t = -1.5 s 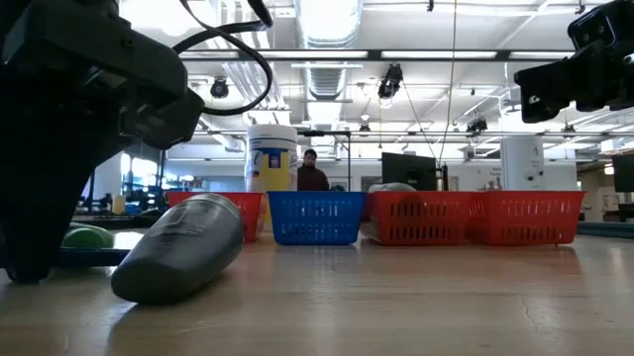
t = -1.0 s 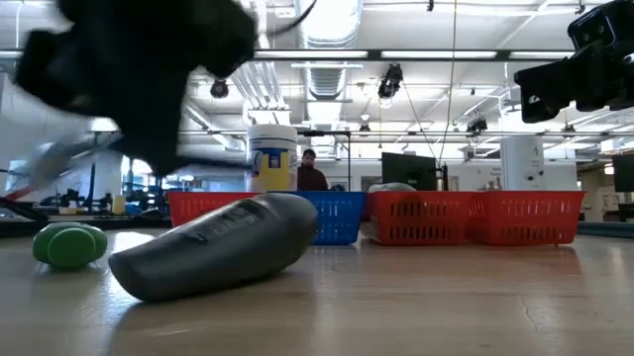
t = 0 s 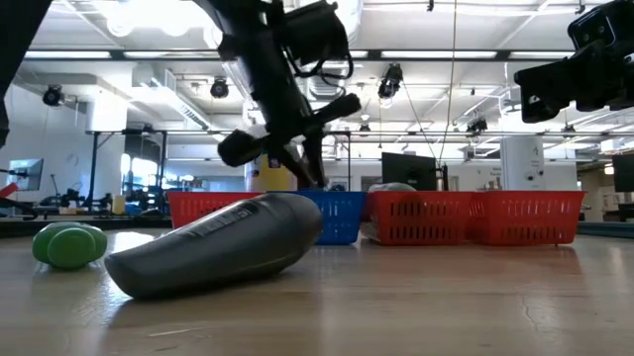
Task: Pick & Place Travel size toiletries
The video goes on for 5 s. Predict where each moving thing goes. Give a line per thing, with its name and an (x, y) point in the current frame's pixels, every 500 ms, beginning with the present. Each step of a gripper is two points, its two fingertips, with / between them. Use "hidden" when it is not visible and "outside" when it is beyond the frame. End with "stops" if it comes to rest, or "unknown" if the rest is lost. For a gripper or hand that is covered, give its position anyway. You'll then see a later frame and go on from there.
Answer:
gray toiletry bottle: (219, 246) (219, 246) (219, 246) (219, 246) (219, 246) (219, 246) (219, 246) (240, 249) (246, 235) (302, 163) (369, 96)
robot's left gripper: (321, 192)/(323, 191) (309, 210)/(318, 207) (321, 185)/(338, 176) (350, 137)/(367, 122) (273, 129)/(299, 109) (255, 115)/(307, 66) (234, 182)/(306, 134) (249, 254)/(323, 249) (250, 272)/(298, 277) (327, 178)/(378, 157) (477, 22)/outside

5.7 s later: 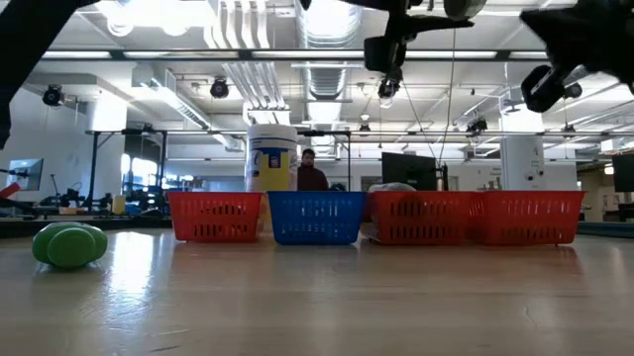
gray toiletry bottle: (462, 2) hidden (450, 2) (446, 9) (446, 6) (448, 13) (451, 23) (451, 48) (441, 133) (428, 172) (422, 186)
robot's left gripper: (468, 16)/outside outside (454, 15)/outside (450, 27)/outside (453, 23)/outside (455, 18)/outside (454, 22)/outside (408, 60)/(421, 18) (323, 67)/(336, 36) (273, 98)/(286, 63) (194, 135)/(193, 98)
robot's right gripper: (519, 21)/(519, 21) outside (503, 21)/(502, 24) (469, 6)/(462, 52) outside/(433, 34) outside/(428, 30) (432, 0)/(432, 30) (436, 28)/(439, 57) (425, 132)/(439, 155) (409, 169)/(430, 192) (398, 139)/(426, 176)

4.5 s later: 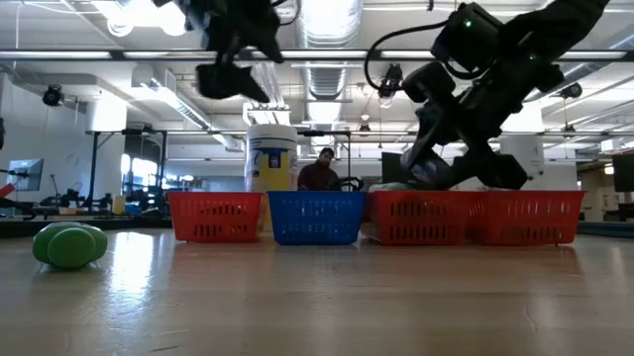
gray toiletry bottle: (428, 172) (422, 186) (420, 192) stops
green toiletry bottle: (70, 245) (70, 245) (70, 245) (74, 245) (129, 205) (250, 132) (371, 104) (395, 99) (419, 94) (441, 111) (462, 142)
robot's left gripper: (273, 98)/(286, 63) (194, 135)/(193, 98) (119, 181)/(36, 161) (107, 255)/(17, 257) (97, 253)/(57, 252) (253, 122)/(239, 120) (355, 125)/(350, 128) (401, 123)/(399, 128) (411, 111)/(410, 115) (410, 110)/(409, 114) (385, 124)/(382, 131)
robot's right gripper: (409, 169)/(430, 192) (398, 139)/(426, 176) (407, 91)/(431, 141) (410, 92)/(434, 144) (411, 89)/(435, 142) (409, 53)/(431, 114) (404, 55)/(427, 118) (409, 55)/(433, 117) (418, 67)/(432, 105) (420, 83)/(429, 104) (438, 120)/(446, 134)

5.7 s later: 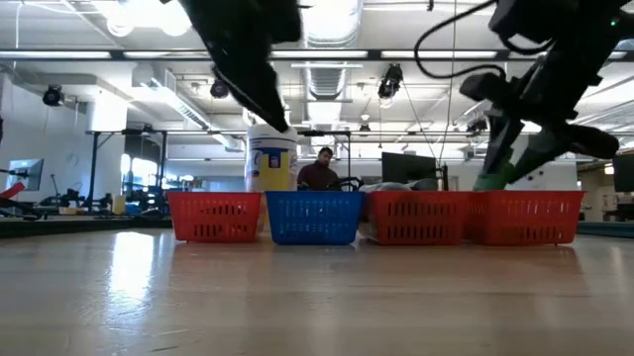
green toiletry bottle: (490, 186) (494, 203) (494, 203) (494, 203) (494, 203) (487, 199) (482, 187) (499, 179) (513, 194) (517, 222) (517, 222)
robot's left gripper: (292, 130)/(290, 121) (224, 106)/(229, 84) (206, 114)/(217, 94) (210, 114)/(221, 95) stops
robot's right gripper: (487, 171)/(507, 180) (484, 167)/(517, 188) (479, 145)/(523, 173) (504, 169)/(543, 181) (487, 181)/(519, 196) (478, 181)/(496, 190) (482, 178)/(489, 183) (494, 129)/(500, 136) (485, 167)/(492, 175) (446, 156)/(459, 166) (469, 85)/(477, 111)

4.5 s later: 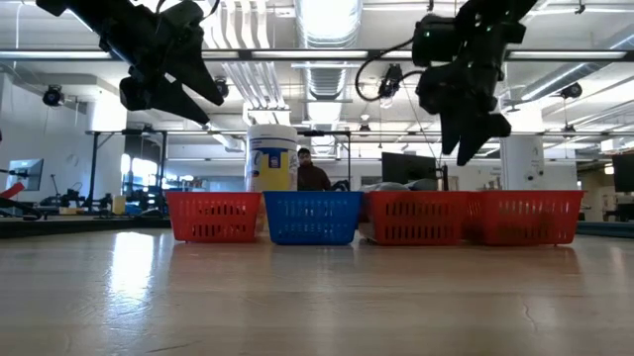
robot's left gripper: (211, 115)/(223, 98) (211, 116)/(223, 99) (212, 113)/(226, 101) (211, 111)/(226, 101) (211, 111)/(226, 101) (211, 111)/(226, 101) (211, 111)/(226, 101) (211, 111)/(226, 101) (212, 108)/(226, 97) (210, 82)/(223, 64) (176, 63)/(179, 43)
robot's right gripper: (446, 156)/(459, 166) (469, 85)/(477, 111) (478, 59)/(475, 84) (475, 48)/(468, 73) (477, 38)/(466, 73) (523, 7)/(494, 36) (523, 25)/(492, 61) (517, 33)/(491, 69) (515, 37)/(492, 68) stops

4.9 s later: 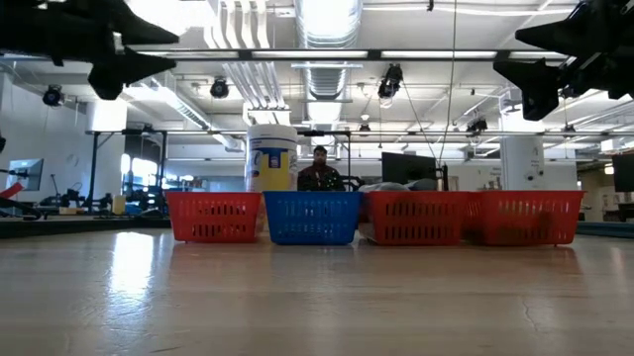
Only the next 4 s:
robot's left gripper: (180, 66)/(184, 47) (165, 54)/(163, 37) (165, 83)/(155, 68) (163, 98)/(151, 79) stops

